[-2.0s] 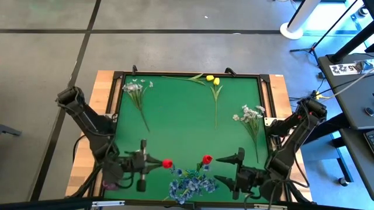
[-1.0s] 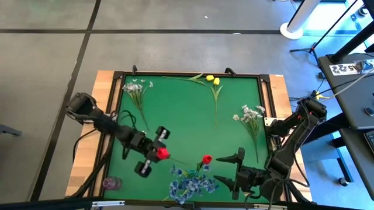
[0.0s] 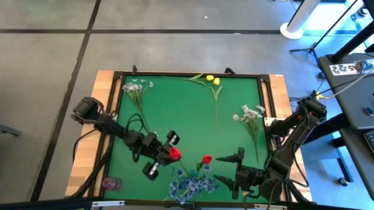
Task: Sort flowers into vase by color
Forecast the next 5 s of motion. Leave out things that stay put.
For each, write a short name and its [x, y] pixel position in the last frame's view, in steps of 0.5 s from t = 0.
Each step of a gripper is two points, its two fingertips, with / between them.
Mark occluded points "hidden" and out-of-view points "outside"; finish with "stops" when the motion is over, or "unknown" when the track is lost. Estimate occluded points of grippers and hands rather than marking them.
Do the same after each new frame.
red tulip: [179, 160] [187, 170] [170, 158] [168, 163] [180, 170] [180, 169] [179, 167] [178, 166] stops
white flower bunch: [138, 99] [138, 99] [138, 99] [138, 99] [138, 99] [138, 99] [138, 99] [138, 99] [139, 99] [146, 99] [152, 98]
robot's left gripper: [179, 160]/[179, 160] [190, 170]/[188, 173] [168, 156]/[164, 163] [176, 165]/[172, 173] [192, 171]/[188, 179] [181, 167]/[178, 175] [176, 160]/[173, 167] [159, 124]/[161, 131] [139, 102]/[145, 104] [137, 99]/[142, 99] [143, 103]/[144, 103]

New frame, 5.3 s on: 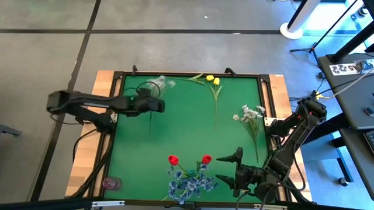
white flower bunch: [156, 98] [166, 96] [181, 108] [193, 125] [190, 153] [195, 138] [195, 133] [194, 143] [193, 152] [191, 152] [189, 146]
robot's left gripper: [156, 98]/[156, 98] [163, 101]/[163, 102] [172, 113]/[172, 114] [188, 133]/[188, 133] [186, 143]/[185, 145] [192, 132]/[191, 140] [192, 126]/[191, 135] [190, 130]/[190, 139] [197, 134]/[195, 143] [196, 137]/[194, 146] [199, 135]/[197, 144]
robot's right gripper: [216, 175]/[217, 160] [204, 150]/[209, 135] [195, 144]/[199, 126] [184, 139]/[184, 128] [185, 136]/[185, 136] [189, 132]/[189, 131] [190, 134]/[190, 133] [192, 145]/[192, 145] [192, 142]/[192, 141] [195, 140]/[195, 139] [193, 136]/[193, 135]

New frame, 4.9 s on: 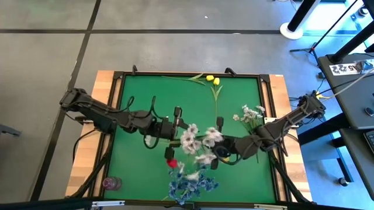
white flower bunch: [191, 147] [185, 140] [150, 127] [128, 130] [116, 143] [103, 157] [93, 167] [89, 170] [87, 167] [89, 168] [92, 170]
purple glass vase: [112, 183] [112, 183] [112, 183] [112, 183] [112, 183] [112, 183] [112, 183] [112, 182] [112, 181] [116, 180] [121, 179]
robot's left gripper: [198, 133]/[196, 141] [199, 133]/[199, 139] [172, 132]/[172, 133] [133, 137]/[132, 138] [117, 172]/[117, 172] [109, 178]/[108, 178] [104, 180]/[103, 181] [103, 181]/[102, 181] [100, 178]/[99, 179] [107, 179]/[106, 179] [109, 179]/[109, 179]
robot's right gripper: [193, 138]/[193, 137] [194, 135]/[194, 133] [204, 154]/[204, 139] [217, 164]/[220, 149] [215, 158]/[221, 145] [212, 153]/[219, 141] [209, 154]/[216, 142] stops

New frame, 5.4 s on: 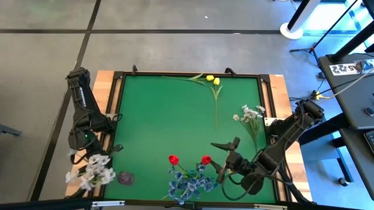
white flower bunch: [95, 172] [102, 165] [109, 159] [115, 161] [118, 168] [119, 166] [115, 161] [114, 159] [112, 159] [111, 164] [111, 166]
robot's left gripper: [113, 178]/[112, 178] [118, 174]/[114, 177] [115, 170]/[112, 173] [118, 170]/[115, 174] [123, 172]/[119, 176] [125, 171]/[121, 175] [119, 169]/[116, 172] [119, 171]/[118, 171] [121, 167]/[116, 171] [119, 168]/[113, 173] [119, 167]/[113, 172]

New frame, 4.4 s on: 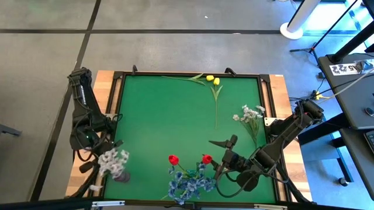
robot's left gripper: [118, 169]/[112, 174] [119, 167]/[113, 172] [117, 163]/[111, 167] [115, 156]/[110, 160] [125, 135]/[122, 141] [128, 106]/[128, 112] [130, 104]/[131, 110] [135, 107]/[137, 112] [138, 112]/[140, 116] [145, 122]/[146, 127] [154, 130]/[155, 134]
robot's right gripper: [203, 154]/[209, 141] [203, 155]/[208, 143] [203, 155]/[208, 143] [202, 157]/[207, 144] [201, 158]/[207, 144] [202, 156]/[207, 142] [198, 137]/[206, 125] [202, 103]/[211, 95] [236, 109]/[245, 104] [242, 117]/[251, 113] [249, 125]/[259, 120]

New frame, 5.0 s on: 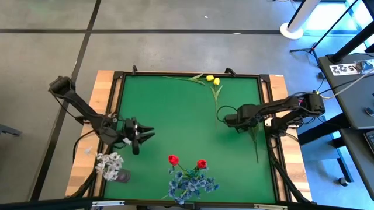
red tulip: [199, 168] [199, 168] [199, 168] [199, 168] [199, 168] [199, 169] [200, 171] [204, 180] stops
pinkish-white flower bunch: [251, 125] [245, 123] [212, 123] [175, 126] [169, 129] [167, 129] [160, 129] [126, 129] [113, 131] [115, 137] [120, 140]
robot's left gripper: [154, 130]/[155, 134] [155, 131]/[156, 136] [157, 136]/[156, 142] [168, 134]/[166, 143] [174, 137]/[172, 147] [177, 135]/[175, 142] [171, 140]/[170, 140] [130, 137]/[130, 137] [116, 146]/[116, 147] [116, 152]/[115, 152] [120, 155]/[119, 156]
robot's right gripper: [249, 125]/[259, 120] [248, 129]/[252, 127] [213, 113]/[213, 113] [176, 138]/[176, 137] [173, 137]/[173, 136] [173, 134]/[173, 132] [176, 140]/[176, 129] [189, 162]/[189, 147] [188, 155]/[191, 141] [189, 147]/[194, 133] [192, 135]/[198, 122]

